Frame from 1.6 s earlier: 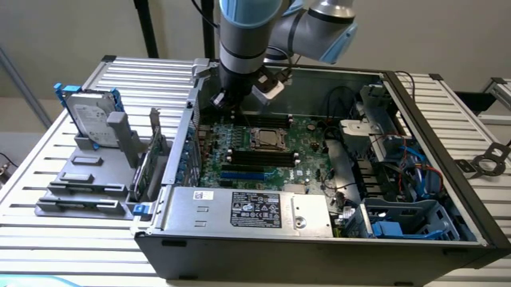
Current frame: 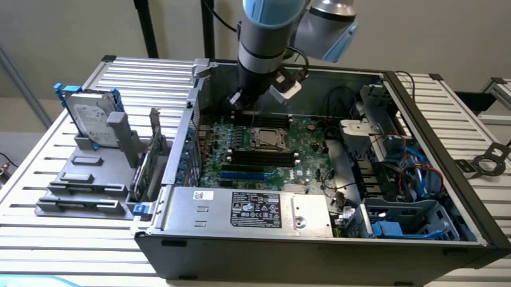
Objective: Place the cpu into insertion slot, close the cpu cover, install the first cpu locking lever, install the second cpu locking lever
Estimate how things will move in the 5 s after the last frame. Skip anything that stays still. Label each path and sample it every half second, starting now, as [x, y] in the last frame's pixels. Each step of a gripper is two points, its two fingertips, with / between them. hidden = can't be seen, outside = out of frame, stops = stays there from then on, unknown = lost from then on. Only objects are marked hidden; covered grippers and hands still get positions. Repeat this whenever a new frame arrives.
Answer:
metal cpu locking lever: [253, 112] [258, 115] [263, 117] [263, 118] [264, 119] [265, 119] [265, 120] stops
gripper: [249, 110]/[250, 110] [255, 111]/[255, 110] [255, 113]/[256, 113] [255, 116]/[256, 115] [256, 118]/[256, 118] [256, 121]/[256, 121] [256, 123]/[256, 123] stops

